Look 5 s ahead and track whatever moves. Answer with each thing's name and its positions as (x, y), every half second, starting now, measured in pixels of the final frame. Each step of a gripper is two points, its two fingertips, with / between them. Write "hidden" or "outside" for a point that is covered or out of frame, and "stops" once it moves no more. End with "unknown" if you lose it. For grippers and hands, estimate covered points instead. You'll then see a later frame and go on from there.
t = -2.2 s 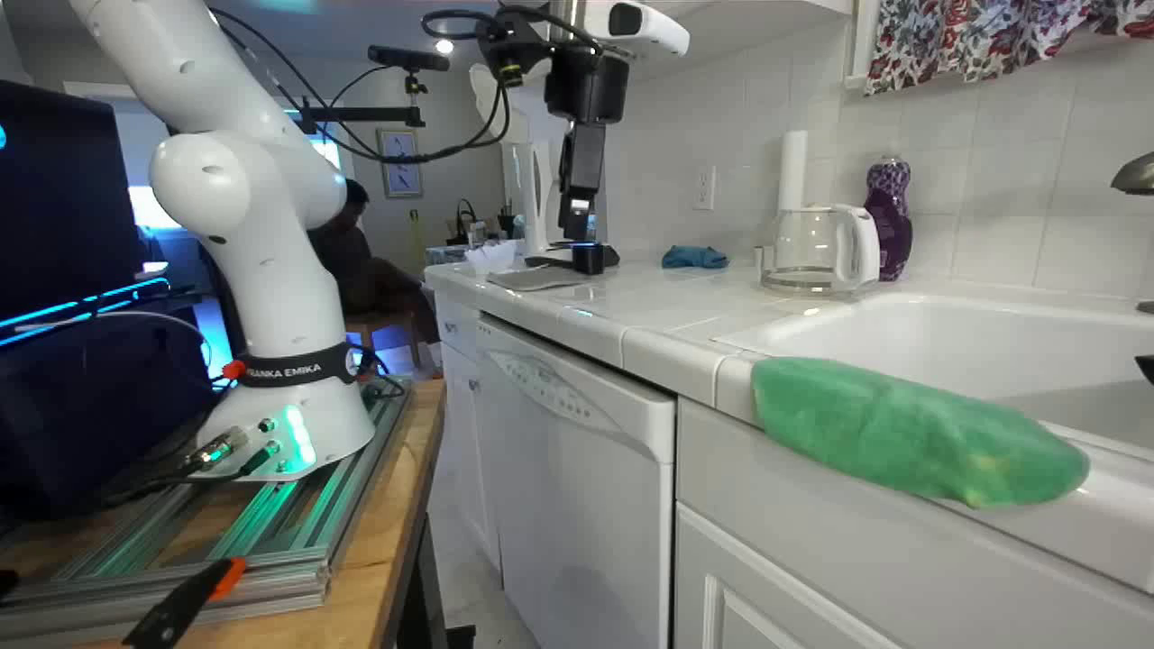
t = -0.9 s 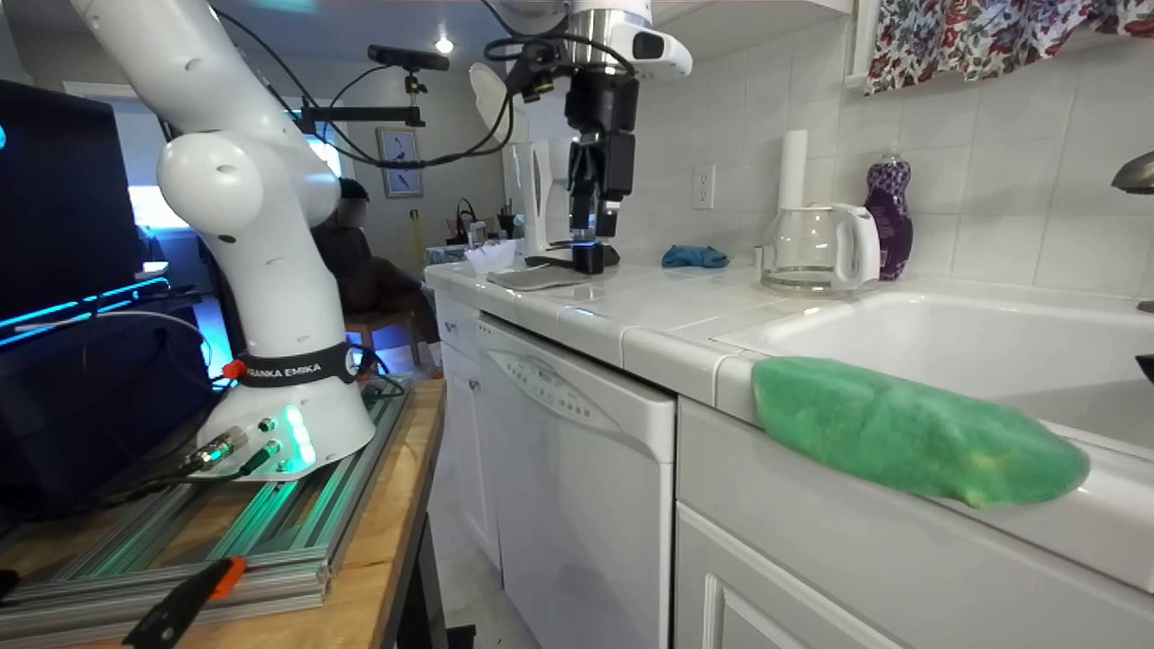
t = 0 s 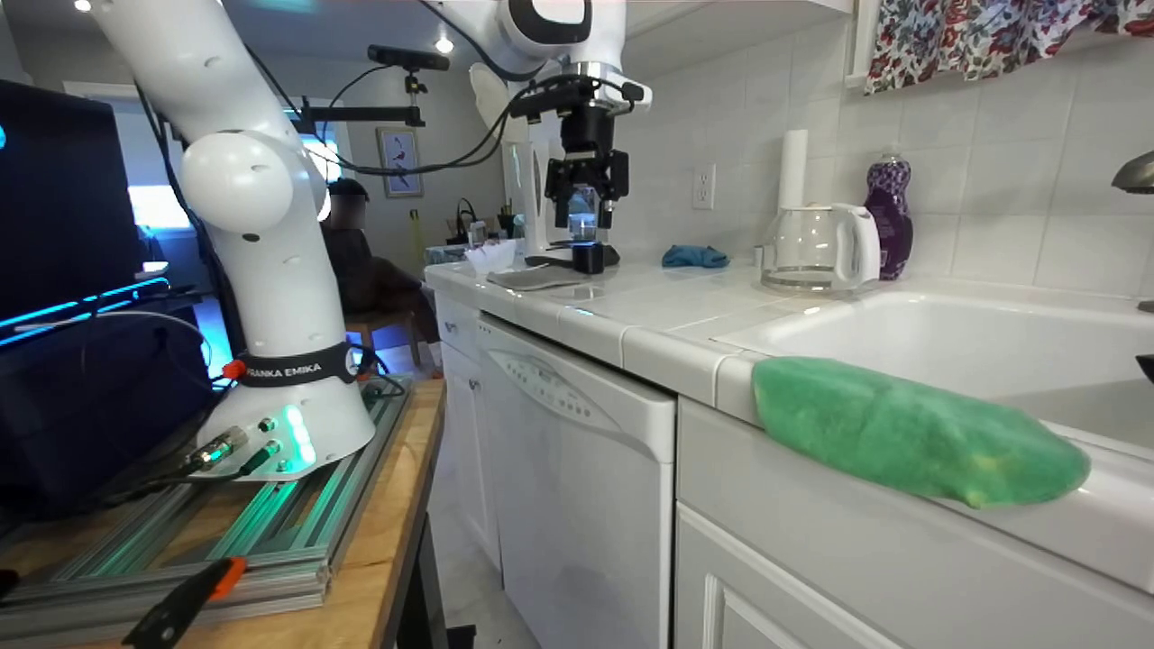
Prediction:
gripper: (604, 228)/(565, 228) (601, 236)/(564, 232) (600, 258)/(559, 252) (605, 258)/(559, 251) (606, 257)/(561, 249) (584, 276)/(547, 261) (577, 282)/(541, 265) (576, 285)/(553, 274) (567, 282)/(563, 280) (575, 273)/(574, 272) (576, 266)/(562, 261)

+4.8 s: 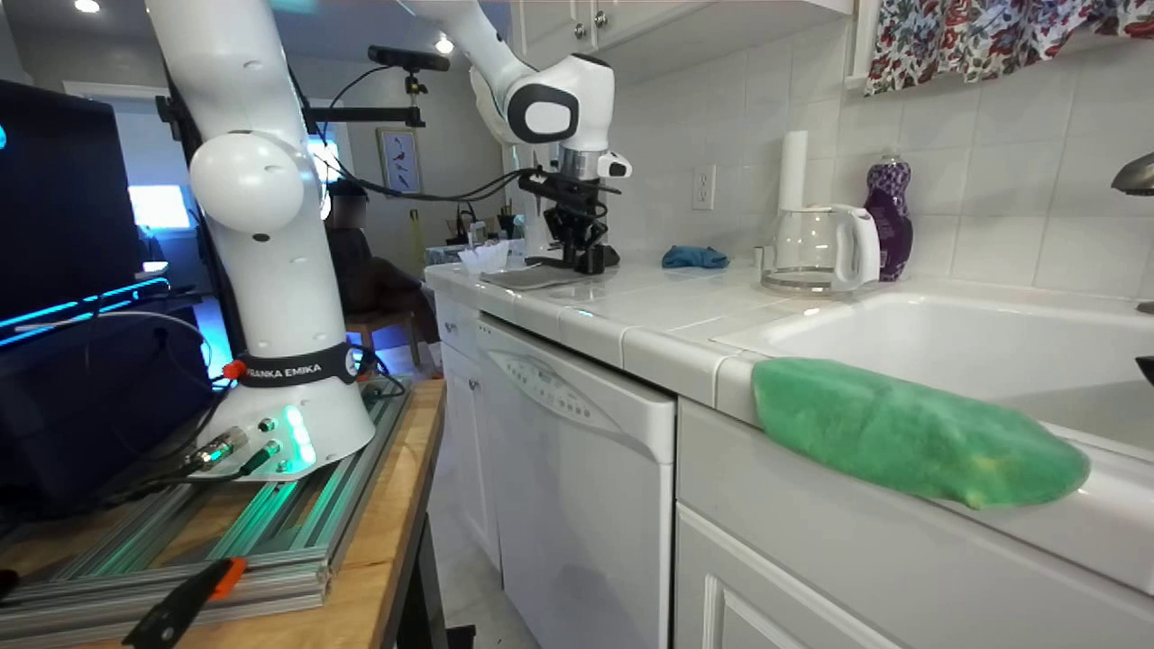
gripper: (575, 264)/(569, 262) (580, 273)/(555, 262) (591, 277)/(556, 263) (600, 277)/(566, 265) (591, 275)/(564, 266) (593, 276)/(565, 267) (590, 277)/(569, 270) (585, 280)/(569, 274) (578, 279)/(575, 278) stops

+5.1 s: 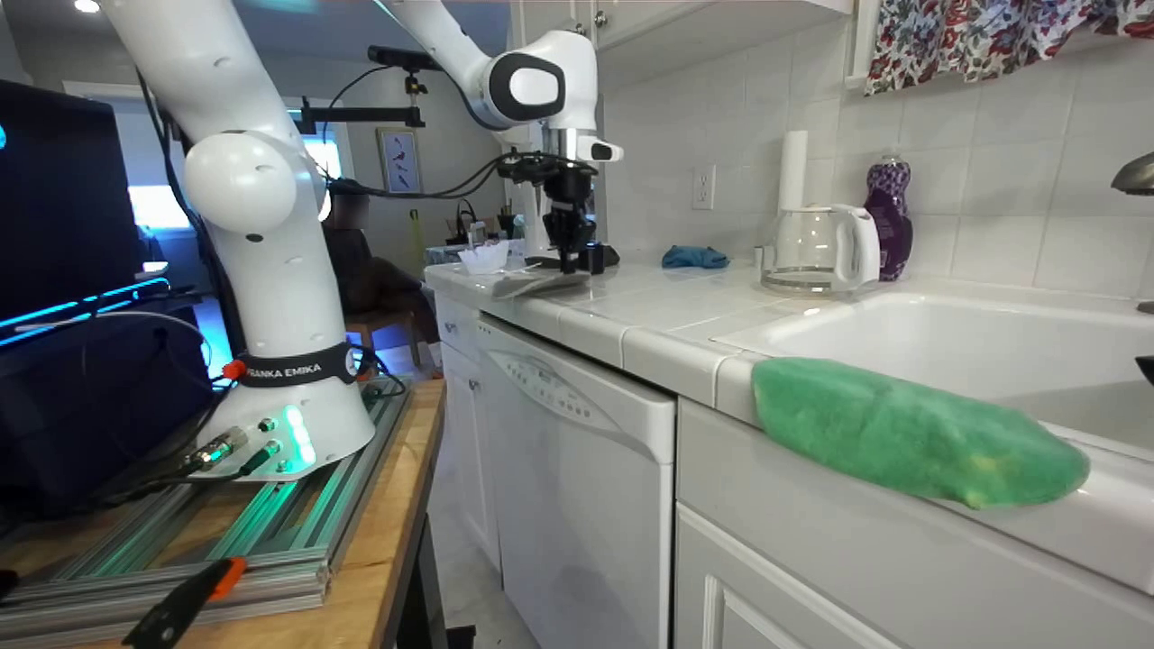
gray quilted pot holder: (541, 283) (541, 283) (562, 288) (597, 289) (632, 291) (665, 296) (697, 300) (712, 301) (725, 301) stops
gripper: (570, 273)/(568, 272) (568, 273)/(567, 272) (588, 277)/(586, 276) (639, 264)/(636, 264) (647, 266)/(644, 266) (714, 265)/(711, 265) (763, 251)/(759, 252) (780, 261)/(776, 262) (798, 257)/(794, 259) (795, 266)/(791, 267) (793, 266)/(789, 267)

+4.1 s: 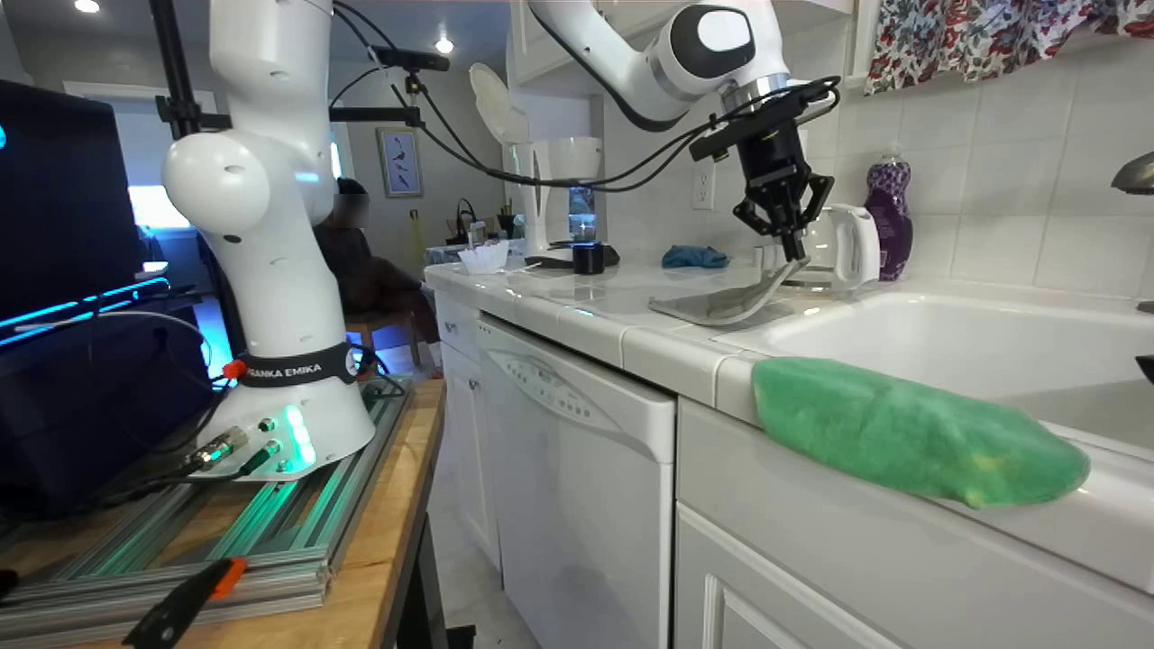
gripper: (799, 259)/(795, 260) (794, 267)/(790, 267) (795, 265)/(787, 267) (815, 255)/(773, 265) (847, 215)/(779, 232) (865, 190)/(790, 209) (880, 184)/(802, 207) (905, 185)/(832, 208) (882, 211)/(822, 226) (880, 216)/(828, 228) (872, 227)/(844, 234)

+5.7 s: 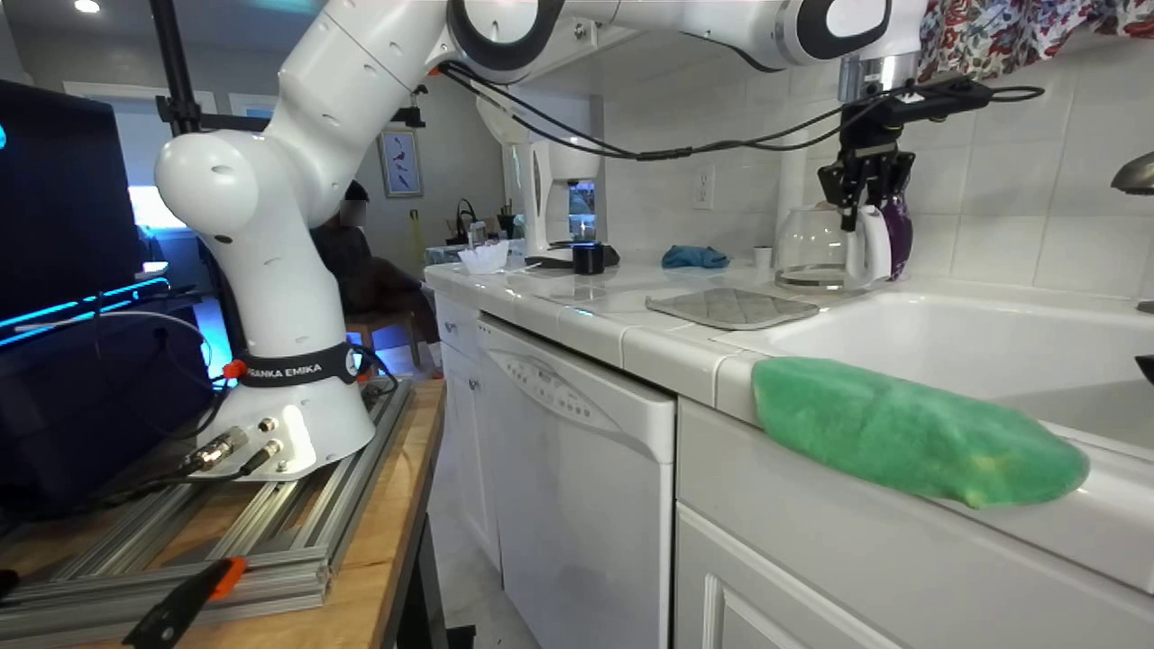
gripper: (870, 227)/(851, 231) (868, 216)/(847, 220) (874, 208)/(851, 211) (873, 215)/(850, 218) (862, 238)/(840, 240) (859, 237)/(836, 239) (868, 231)/(816, 235) (895, 211)/(833, 218) (903, 204)/(838, 207) (888, 226)/(826, 225) (884, 251)/(824, 248)

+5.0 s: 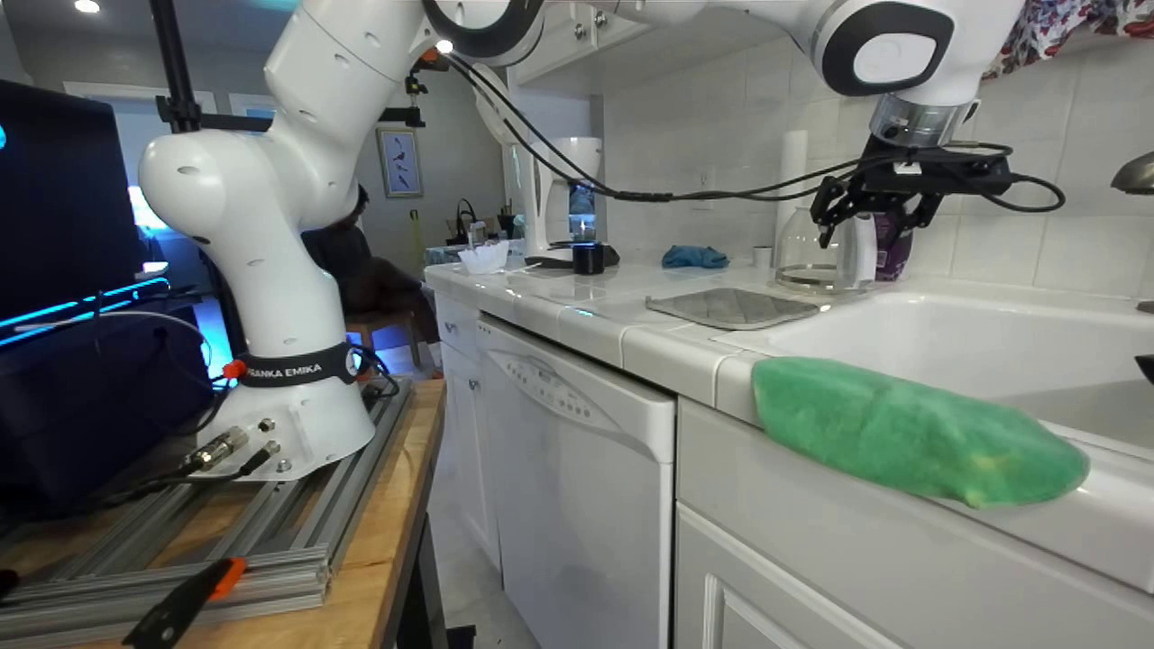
gripper: (884, 251)/(824, 248) (870, 254)/(842, 253) (871, 255)/(836, 255) (885, 248)/(823, 248) (865, 253)/(832, 253) (861, 252)/(839, 252) (862, 246)/(841, 247) (859, 233)/(839, 234) (859, 237)/(837, 238) (860, 252)/(838, 251) (870, 254)/(826, 252)

